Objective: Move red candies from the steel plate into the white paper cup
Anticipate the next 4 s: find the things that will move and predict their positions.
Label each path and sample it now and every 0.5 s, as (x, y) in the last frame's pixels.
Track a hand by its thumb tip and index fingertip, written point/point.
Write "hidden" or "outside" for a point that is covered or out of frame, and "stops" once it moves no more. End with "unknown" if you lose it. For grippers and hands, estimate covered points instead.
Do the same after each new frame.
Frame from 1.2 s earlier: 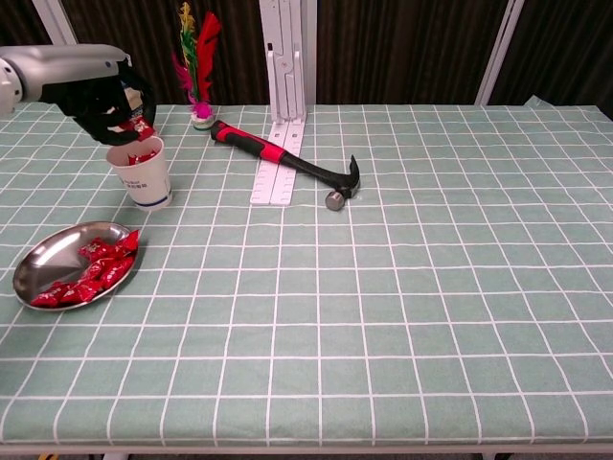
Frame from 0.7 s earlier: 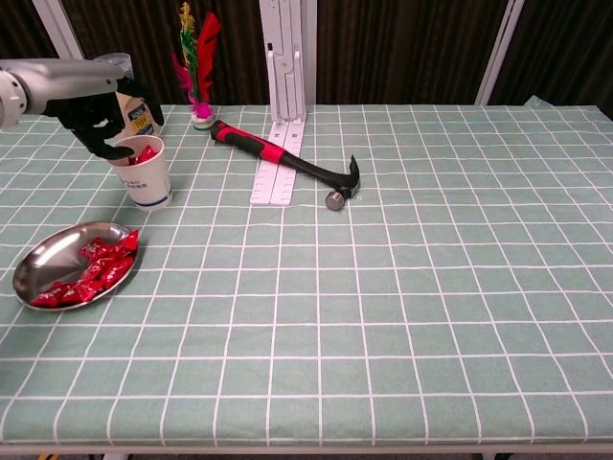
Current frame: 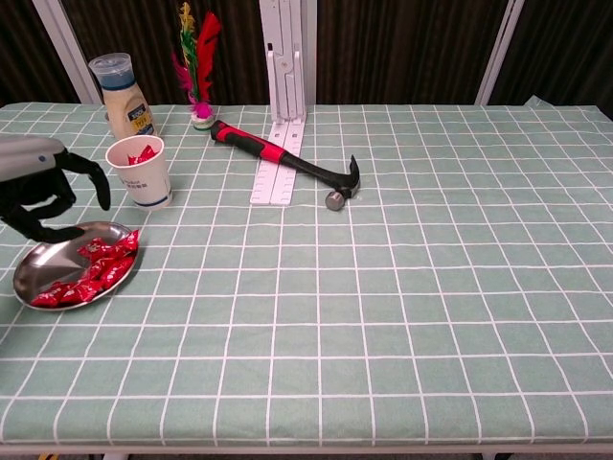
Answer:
red wrapped candy: (124, 245) (124, 245) (122, 247) (110, 241) (106, 172) (126, 135) (135, 142) (133, 149) (133, 149)
red wrapped candy: (97, 250) (97, 250) (97, 250) (88, 249) (79, 246) stops
black five-fingered robot hand: (83, 231)/(105, 208) (108, 250)/(127, 228) (118, 256)/(132, 235) (110, 249)/(120, 231) (106, 181)/(114, 162) (125, 143)/(131, 125) (113, 136)/(126, 112) (84, 126)/(106, 91) outside

